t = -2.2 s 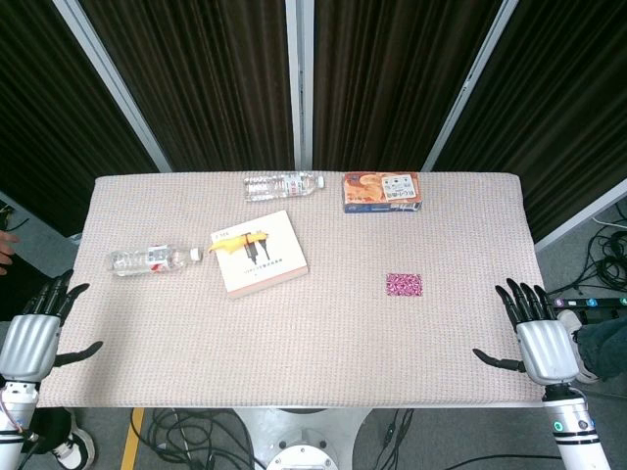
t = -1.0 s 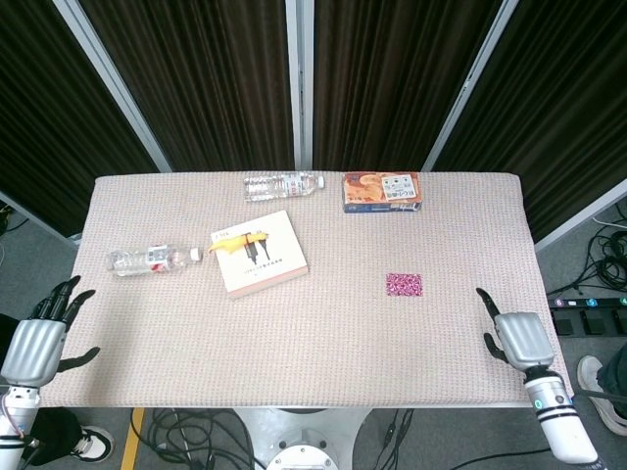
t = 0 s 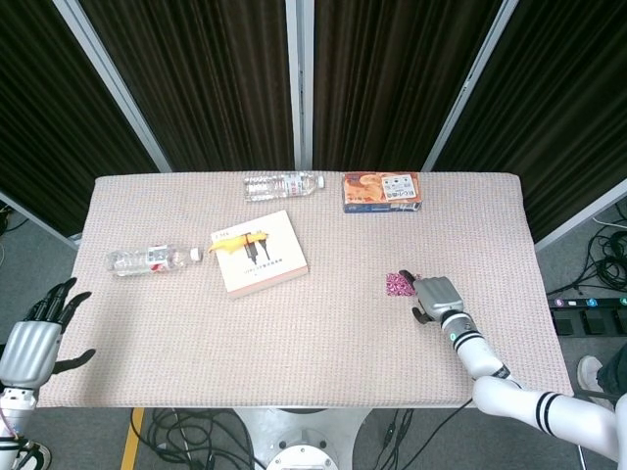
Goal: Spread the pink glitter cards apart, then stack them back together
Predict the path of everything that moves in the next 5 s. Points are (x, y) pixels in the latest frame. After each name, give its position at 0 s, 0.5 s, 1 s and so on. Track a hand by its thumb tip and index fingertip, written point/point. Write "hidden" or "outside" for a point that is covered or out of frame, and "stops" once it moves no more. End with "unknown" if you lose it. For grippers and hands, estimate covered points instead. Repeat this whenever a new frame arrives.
pink glitter card: (405, 285) (405, 285) (405, 286) (404, 293) (404, 302) (404, 307) (404, 307) (405, 311) (407, 318) (409, 324) (409, 324)
right robot hand: (413, 308)/(400, 271) (412, 311)/(400, 276) (411, 313)/(399, 281) (411, 319)/(398, 289) (411, 327)/(398, 297) (412, 335)/(397, 305) (413, 330)/(400, 299) (413, 330)/(399, 300) (415, 333)/(402, 302) (415, 325)/(404, 291) (405, 315)/(394, 283)

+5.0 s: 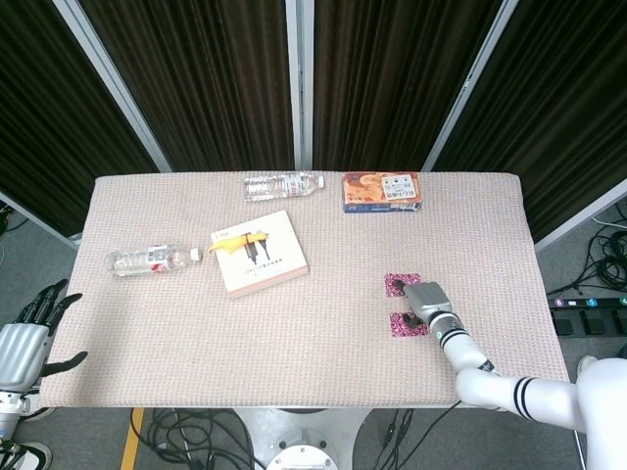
pink glitter card: (404, 285) (414, 286) (427, 289) (438, 293) (449, 296) stops
right robot hand: (405, 315)/(394, 283) (414, 317)/(404, 284) (427, 320)/(416, 287) (439, 325)/(429, 291) (446, 324)/(437, 291) (433, 310)/(427, 275) (428, 298)/(416, 265) (417, 301)/(406, 269) (409, 302)/(400, 269) stops

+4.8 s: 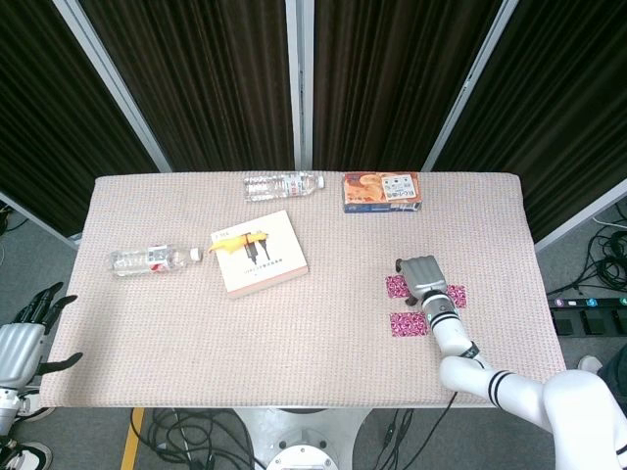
pink glitter card: (404, 286) (404, 286) (405, 288) (405, 288) (405, 290) (410, 289) (425, 286) (445, 295) stops
right robot hand: (407, 302)/(398, 270) (407, 302)/(398, 273) (407, 301)/(401, 276) (407, 301)/(401, 275) (407, 302)/(400, 277) (413, 300)/(407, 276) (428, 298)/(423, 274) (448, 306)/(443, 282) (450, 309)/(446, 284) (448, 309)/(444, 282) (443, 310)/(438, 280)

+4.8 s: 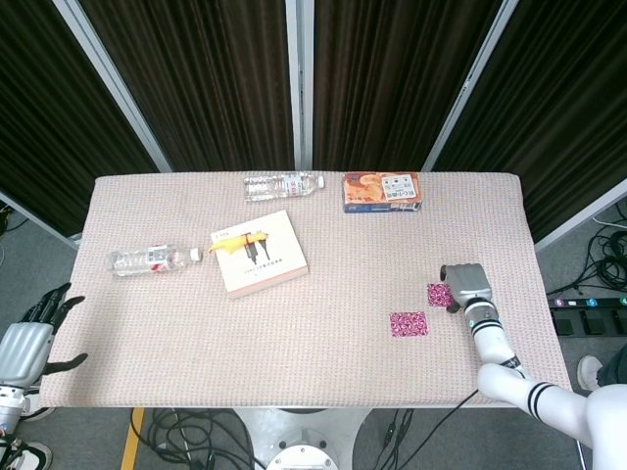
pink glitter card: (409, 324) (409, 324) (409, 324) (409, 324) (409, 324) (409, 325) (412, 318) (429, 308) (442, 302) (441, 295) (443, 294)
right robot hand: (448, 309)/(443, 280) (437, 310)/(431, 280) (422, 326)/(411, 295) (413, 336)/(402, 306) (411, 338)/(400, 310) (410, 337)/(400, 312) (414, 330)/(404, 305) (430, 320)/(422, 295) (443, 313)/(436, 288) (442, 307)/(435, 281) (445, 306)/(438, 281)

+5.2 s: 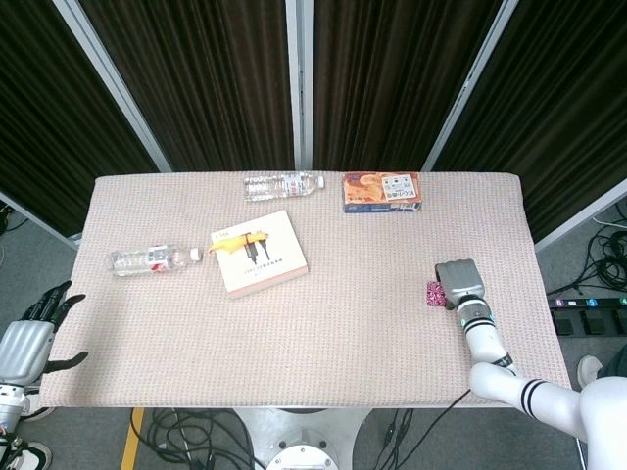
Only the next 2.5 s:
left robot hand: (87, 352)/(85, 296) (87, 352)/(84, 295) (85, 352)/(82, 295) (78, 341)/(72, 283) (71, 332)/(61, 273) (73, 334)/(66, 275)
right robot hand: (447, 306)/(439, 281) (448, 308)/(440, 283) (445, 308)/(437, 275) (442, 295)/(435, 257) (479, 304)/(500, 258) (493, 319)/(519, 271)

